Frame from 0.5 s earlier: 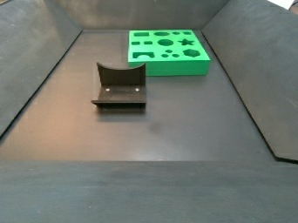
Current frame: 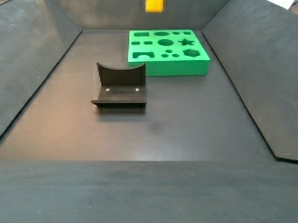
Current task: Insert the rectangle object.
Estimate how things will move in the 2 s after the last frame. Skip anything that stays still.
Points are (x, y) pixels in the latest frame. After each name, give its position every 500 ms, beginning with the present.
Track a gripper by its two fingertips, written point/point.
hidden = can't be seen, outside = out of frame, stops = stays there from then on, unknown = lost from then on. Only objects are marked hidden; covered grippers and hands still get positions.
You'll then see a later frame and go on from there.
yellow rectangular peg: (154, 1) (149, 7) (144, 13) (142, 15) (141, 22)
robot gripper: outside outside (133, 7)/(152, 7) (133, 8)/(151, 8) (132, 15)/(150, 15)

